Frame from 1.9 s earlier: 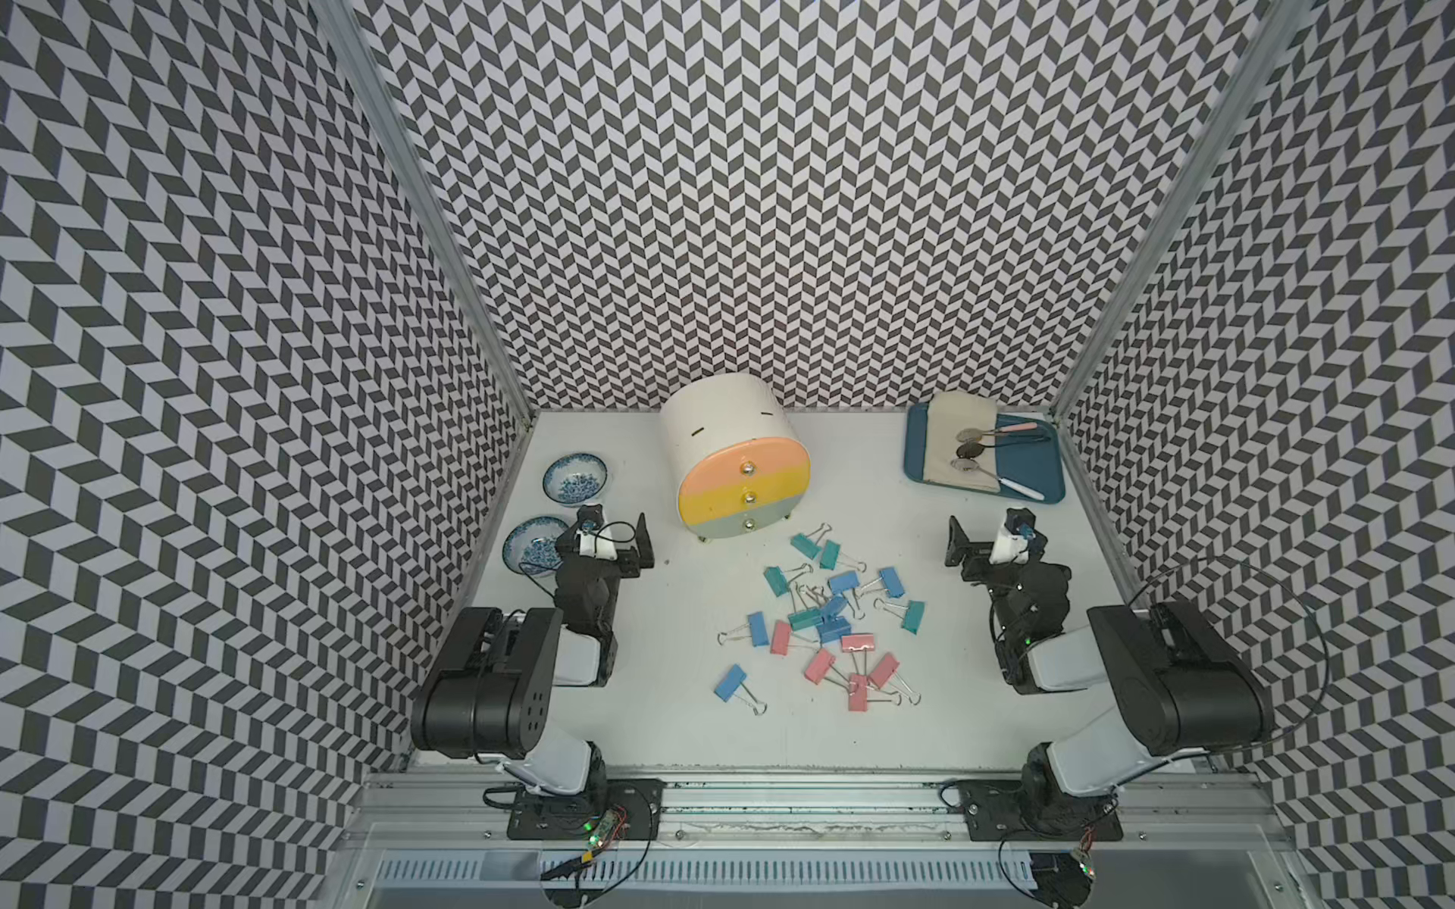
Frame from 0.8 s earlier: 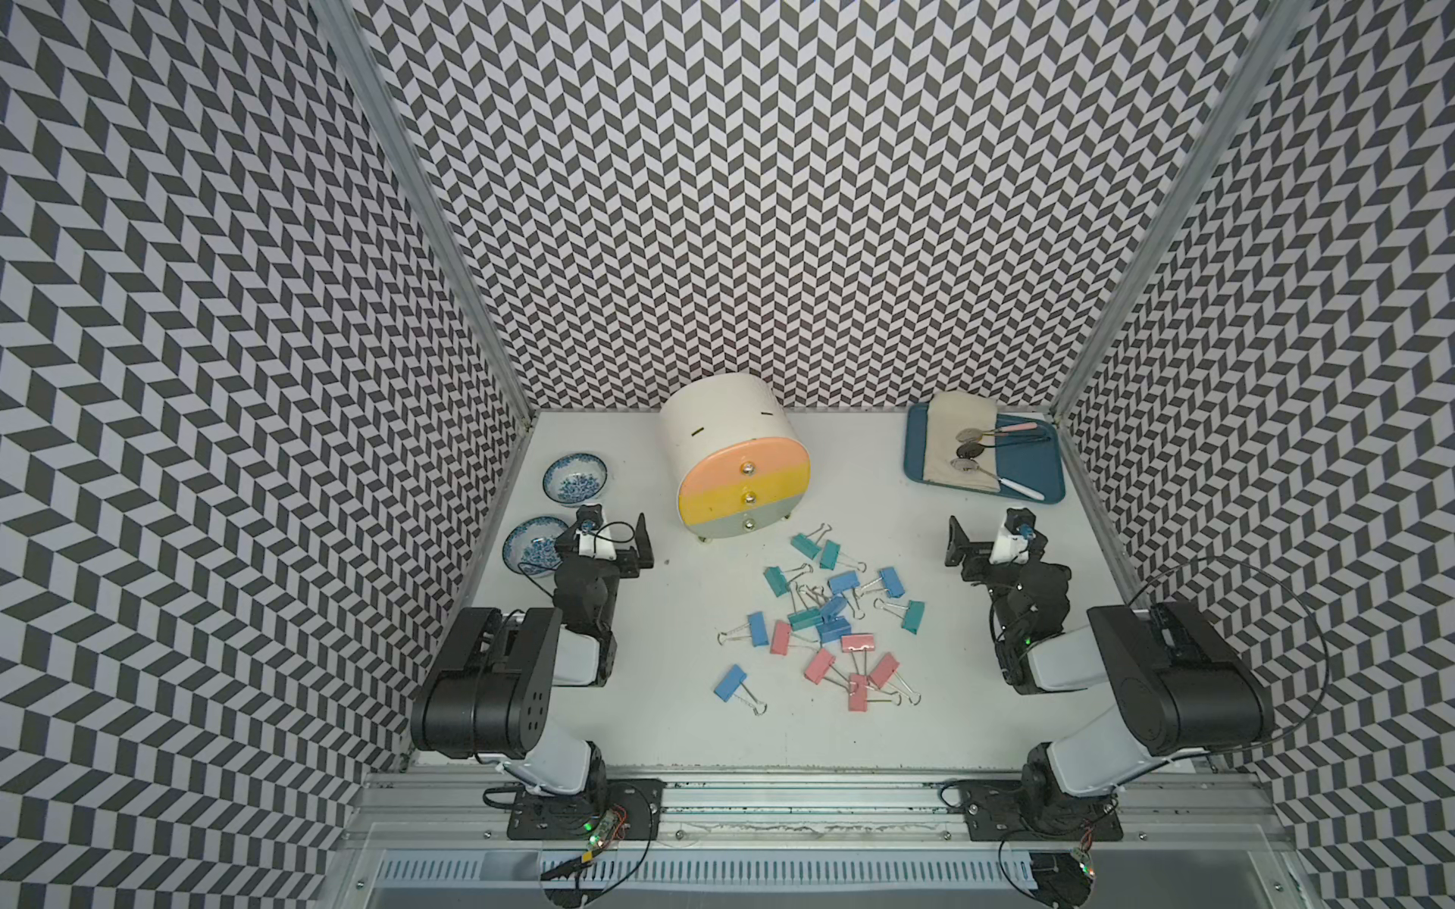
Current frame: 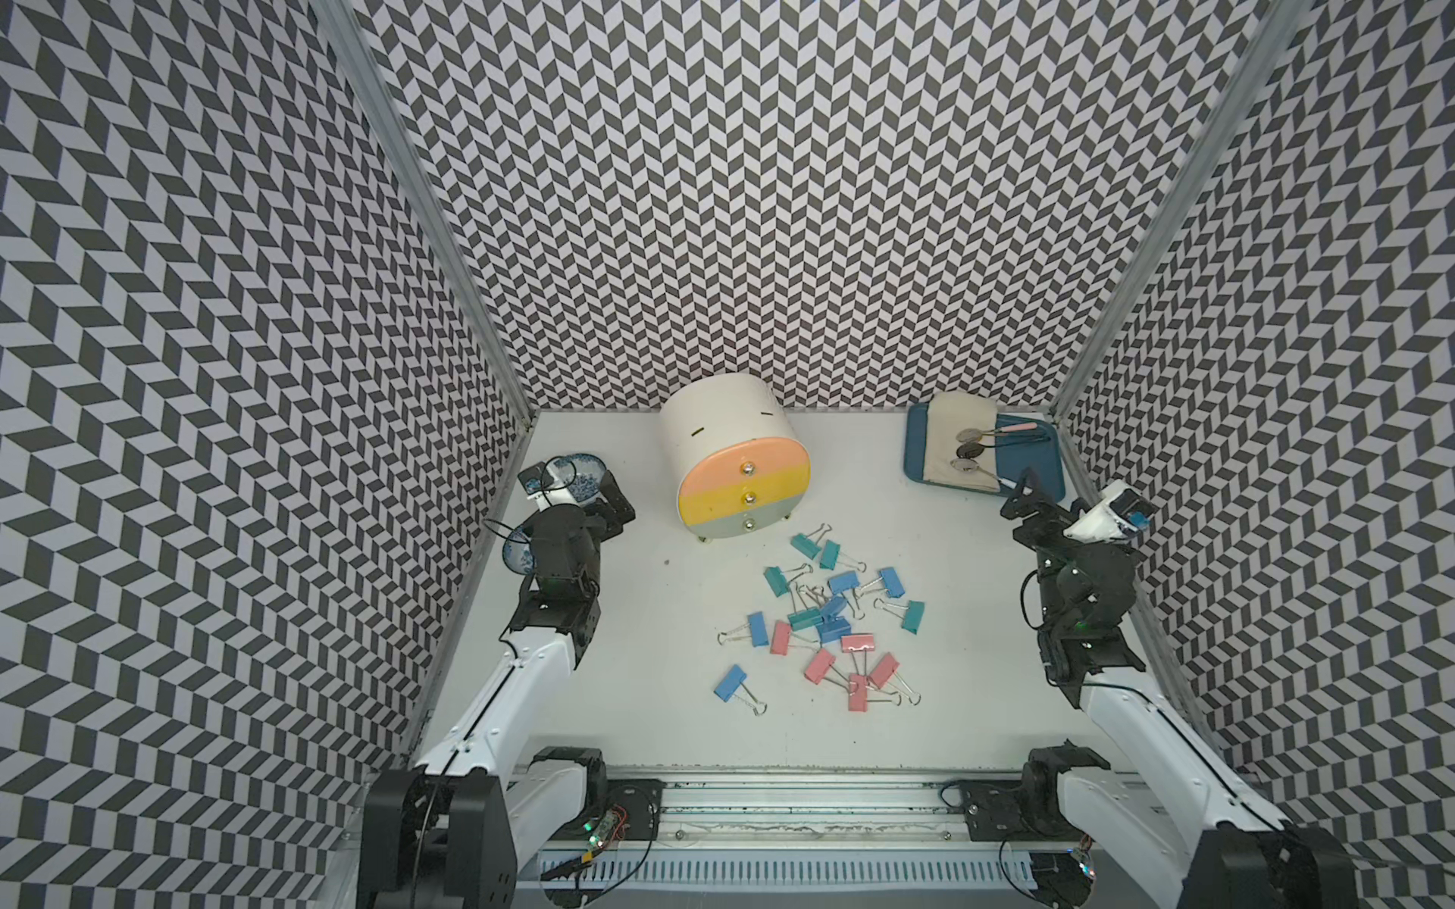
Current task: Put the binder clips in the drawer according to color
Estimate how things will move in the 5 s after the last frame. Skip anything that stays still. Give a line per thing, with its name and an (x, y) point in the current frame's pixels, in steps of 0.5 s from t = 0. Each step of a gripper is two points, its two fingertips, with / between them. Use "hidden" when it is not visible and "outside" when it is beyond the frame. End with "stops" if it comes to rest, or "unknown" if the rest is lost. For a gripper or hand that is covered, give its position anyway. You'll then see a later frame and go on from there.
robot's left gripper: (554, 500)/(608, 475) (627, 514)/(652, 497) (675, 543)/(691, 527) (684, 545)/(697, 530) (672, 549)/(686, 532) stops
robot's right gripper: (1026, 470)/(1074, 500) (938, 488)/(963, 506) (834, 484)/(851, 494) (776, 478)/(790, 489) (756, 476)/(769, 488) (745, 468)/(756, 481) (745, 463)/(754, 475) (742, 464)/(750, 476) (743, 464)/(748, 471) (749, 478)/(754, 485) (758, 501)/(762, 508)

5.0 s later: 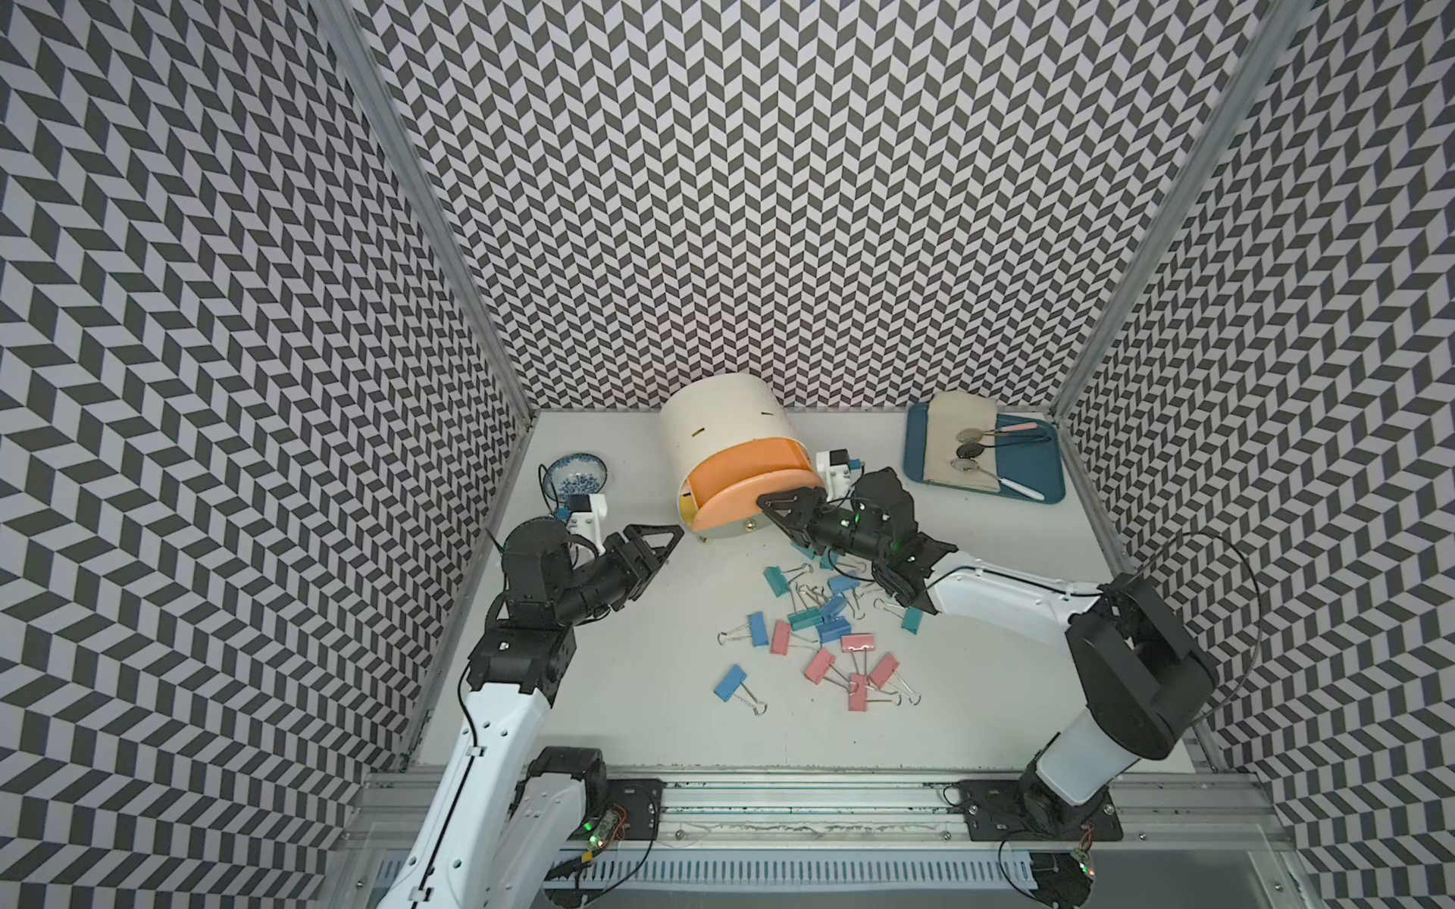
robot's left gripper: (667, 549)/(680, 530) (666, 547)/(679, 528) (665, 546)/(678, 526) (660, 565)/(676, 546) (663, 634)/(680, 614) (682, 651)/(703, 633) (691, 647)/(713, 630) stops
robot's right gripper: (758, 501)/(762, 508) (758, 506)/(765, 516) (758, 503)/(773, 518) (796, 523)/(822, 531) (845, 615)/(881, 618) (845, 652)/(875, 649) (818, 672)/(845, 660) (824, 682)/(847, 668) (820, 690)/(840, 675) (825, 687)/(838, 677) (824, 676)/(832, 669)

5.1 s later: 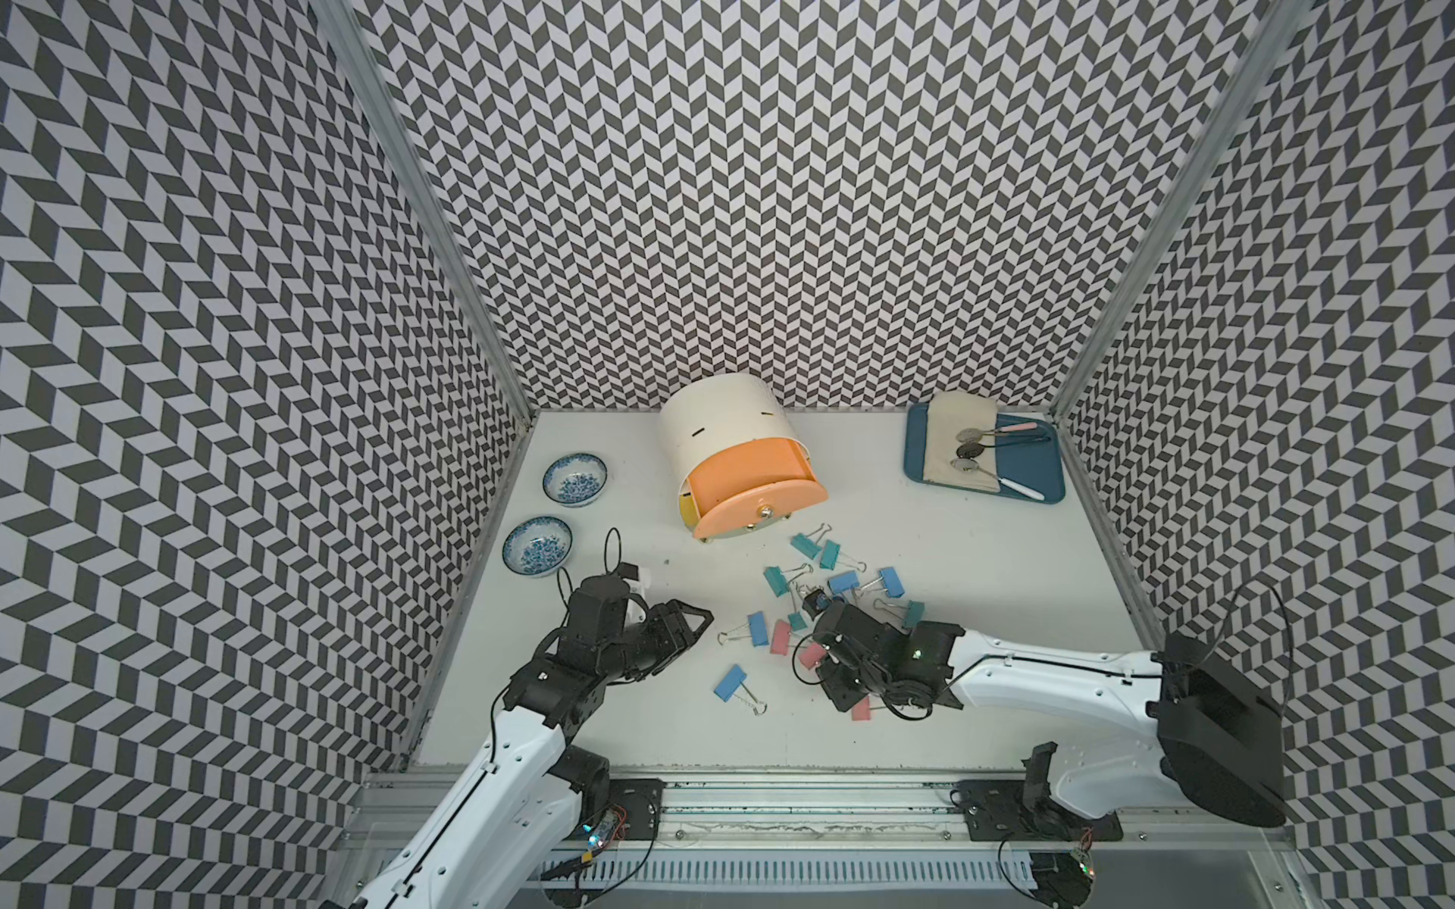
robot's left gripper: (690, 634)/(711, 617) (693, 608)/(713, 591) (692, 601)/(712, 585) (689, 608)/(710, 591) stops
robot's right gripper: (823, 673)/(832, 666) (822, 643)/(830, 638) (816, 641)/(843, 630) (819, 638)/(859, 631) (817, 645)/(861, 639) (815, 643)/(854, 638) (819, 644)/(852, 640) (824, 645)/(848, 642) (819, 658)/(839, 654) stops

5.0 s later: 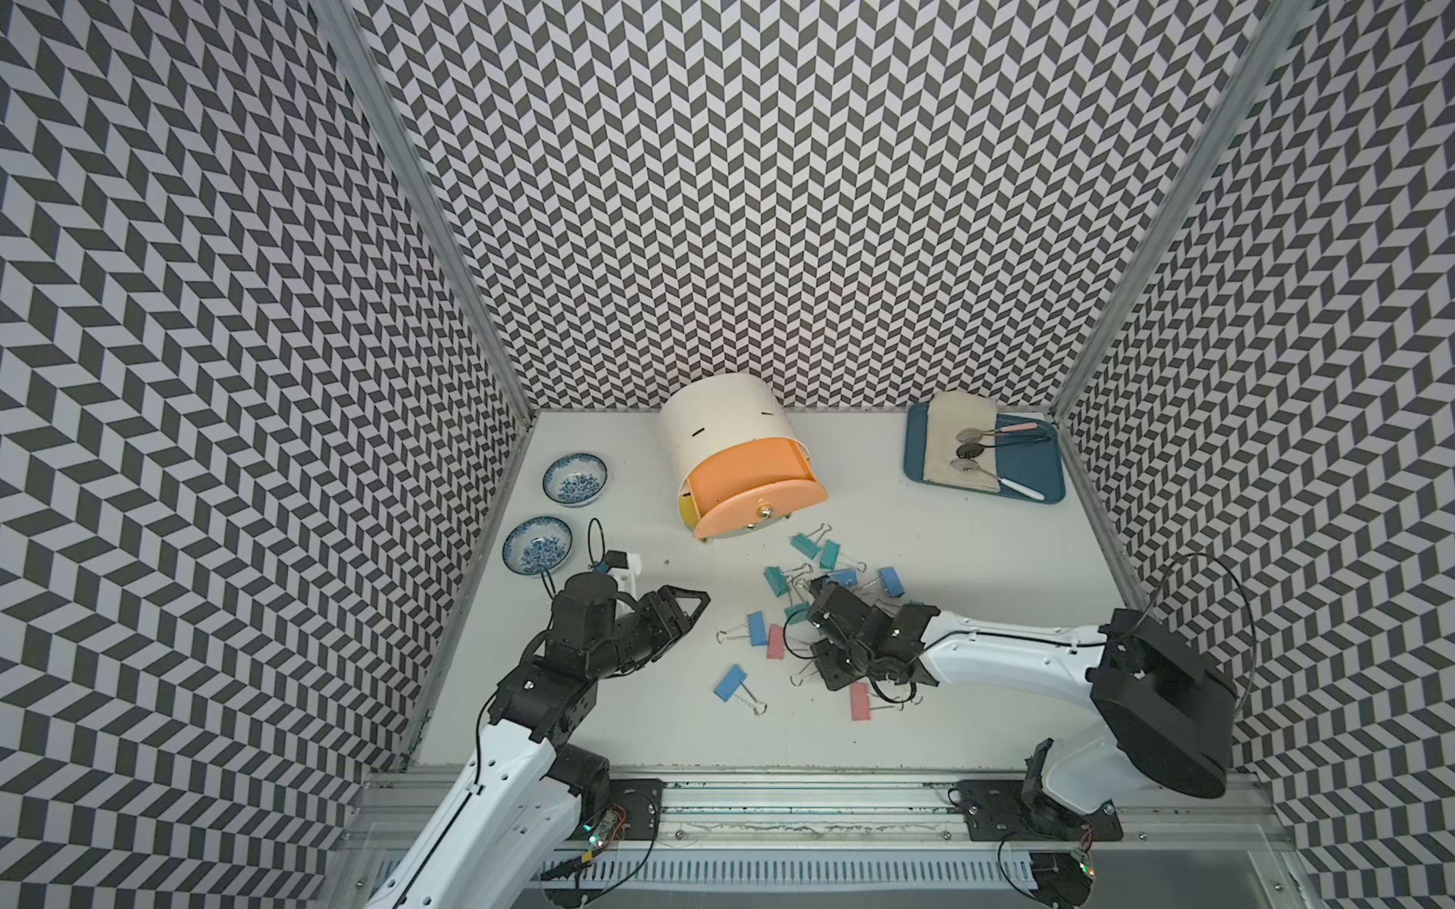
pink binder clip: (823, 664) (823, 664) (823, 664) (823, 664) (832, 607) (814, 516) (797, 463) (778, 450) (772, 464) stops
robot's left gripper: (689, 616)/(708, 598) (689, 616)/(708, 598) (689, 616)/(708, 598) (688, 616)/(708, 597) (688, 575)/(707, 557) (684, 494)/(705, 476) (676, 468)/(693, 448) (663, 467)/(679, 446) (659, 472)/(674, 451) (657, 511)/(673, 491) (664, 602)/(681, 582)
robot's right gripper: (816, 664)/(842, 651) (818, 662)/(840, 651) (817, 661)/(835, 652) (822, 659)/(836, 652) (834, 625)/(849, 620) (814, 507)/(831, 503) (804, 449)/(819, 447) (780, 445)/(794, 442) (764, 447)/(794, 441) (800, 475)/(833, 468) (833, 604)/(865, 598)

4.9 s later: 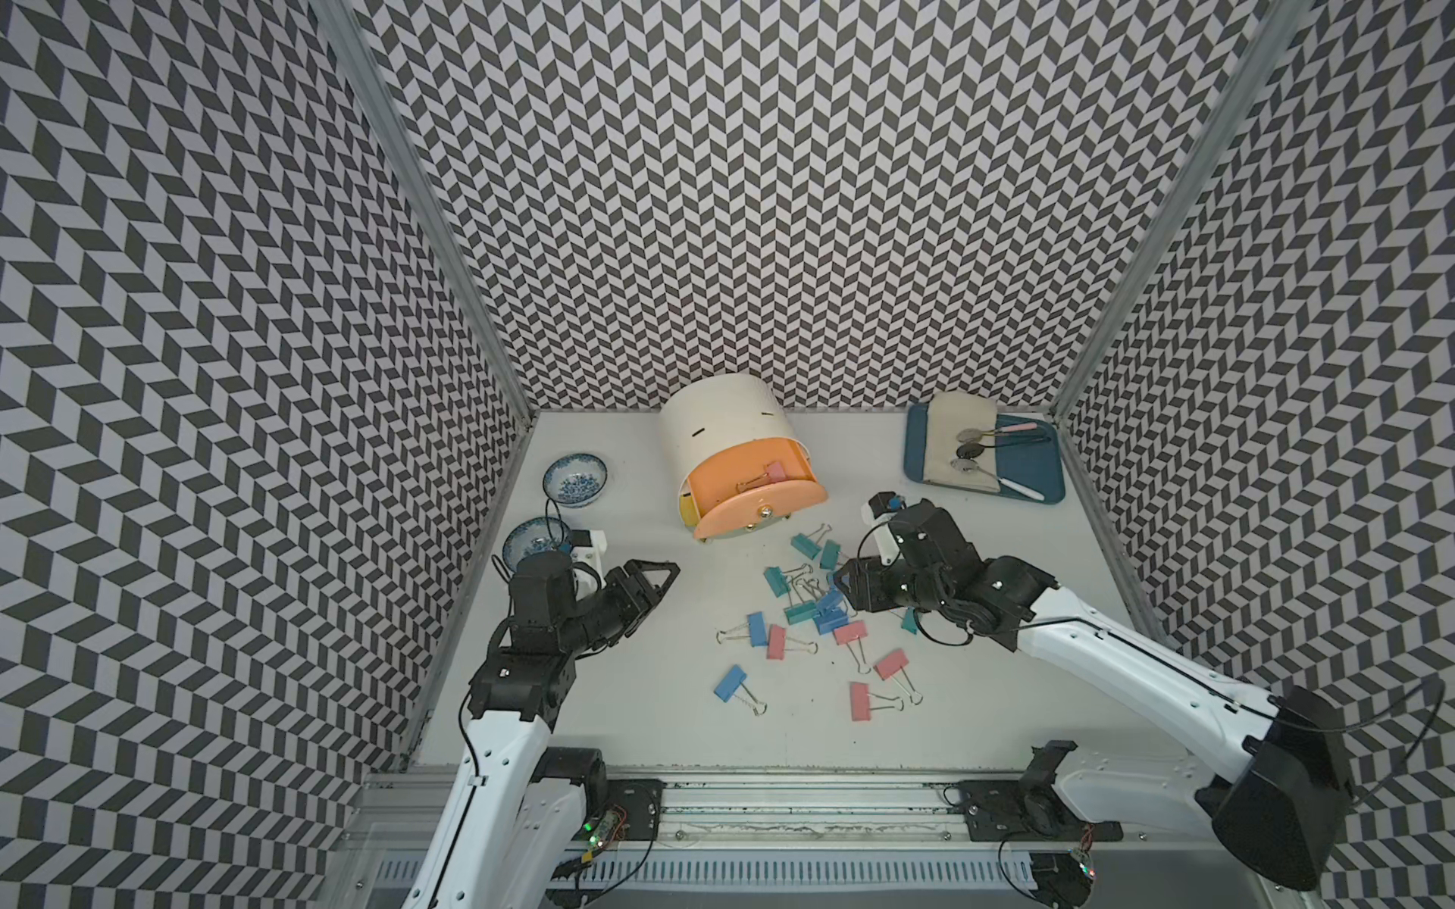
pink binder clip: (866, 702) hidden hidden hidden hidden hidden hidden hidden (862, 548) (827, 502) (765, 460)
robot's left gripper: (660, 587)/(677, 568) (693, 645)/(712, 628) (720, 693)/(744, 678) (725, 695)/(749, 680) (726, 689)/(750, 674) (725, 686)/(749, 671) (723, 685)/(747, 670) (726, 664)/(751, 648) (706, 596)/(733, 580) (697, 526)/(726, 509) (684, 494)/(706, 475)
robot's right gripper: (834, 579)/(866, 573) (840, 672)/(872, 666) (848, 709)/(878, 705) (844, 702)/(876, 698) (845, 702)/(874, 699) (844, 702)/(869, 699) (849, 698)/(866, 696) (852, 678)/(868, 676) (852, 596)/(868, 594) (822, 499)/(839, 497) (758, 460)/(773, 457)

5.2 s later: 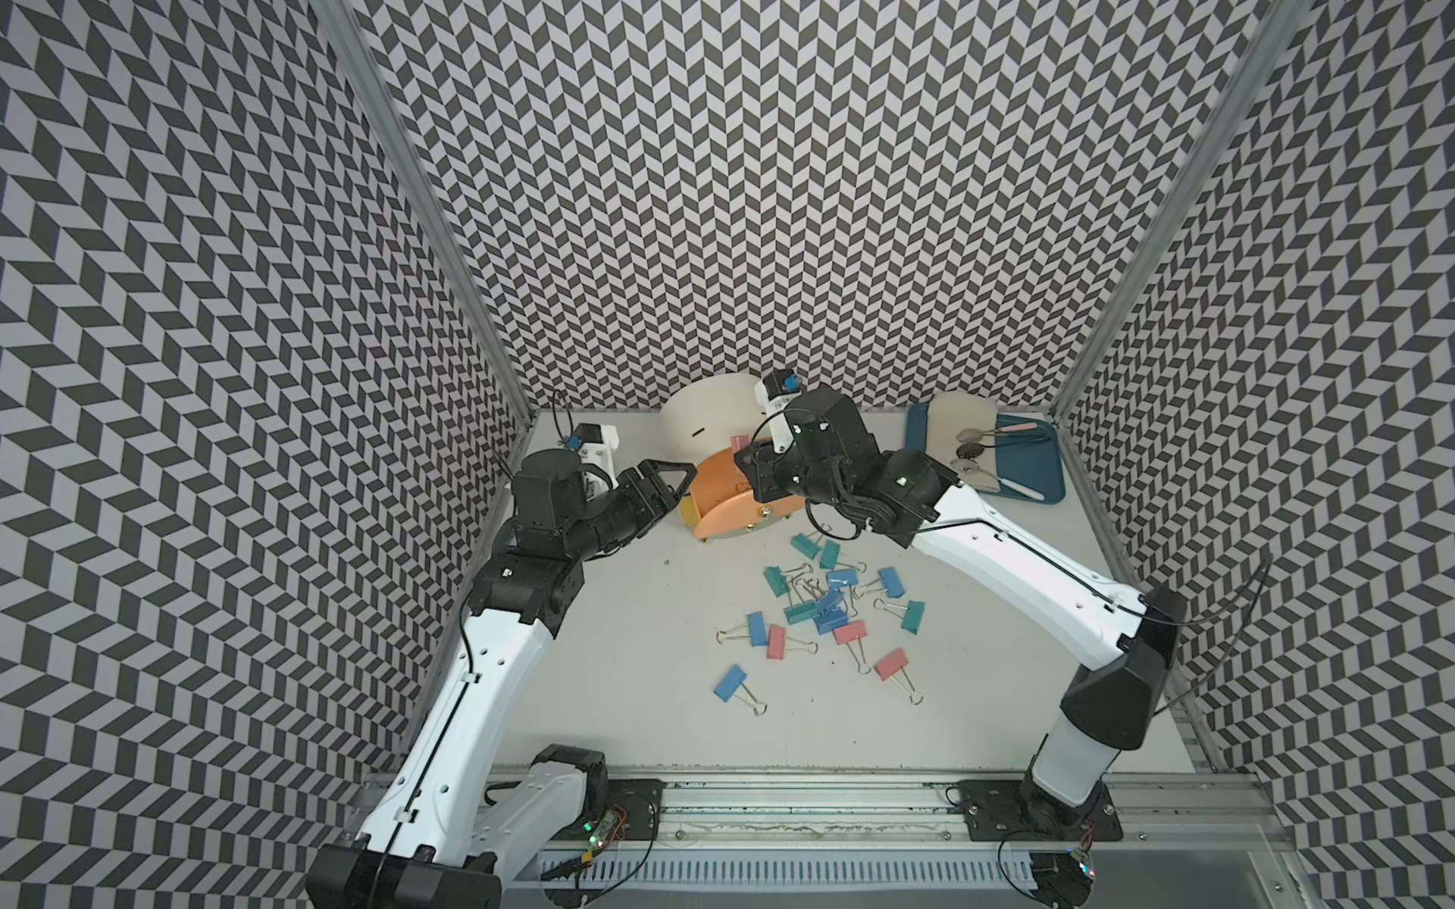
pink binder clip: (743, 450) (737, 454) (734, 479) stops
robot's left gripper: (673, 488)/(694, 469) (665, 497)/(684, 477) (666, 499)/(685, 479) (664, 507)/(684, 488) (664, 567)/(684, 547) (674, 614)/(692, 595) (695, 633)/(715, 614) stops
robot's right gripper: (740, 454)/(756, 451) (726, 466)/(743, 462) (721, 462)/(752, 455) (762, 453)/(798, 445) (841, 515)/(878, 513) (862, 599)/(900, 598) (866, 636)/(904, 636) (863, 647)/(901, 647) (857, 666)/(896, 664) stops

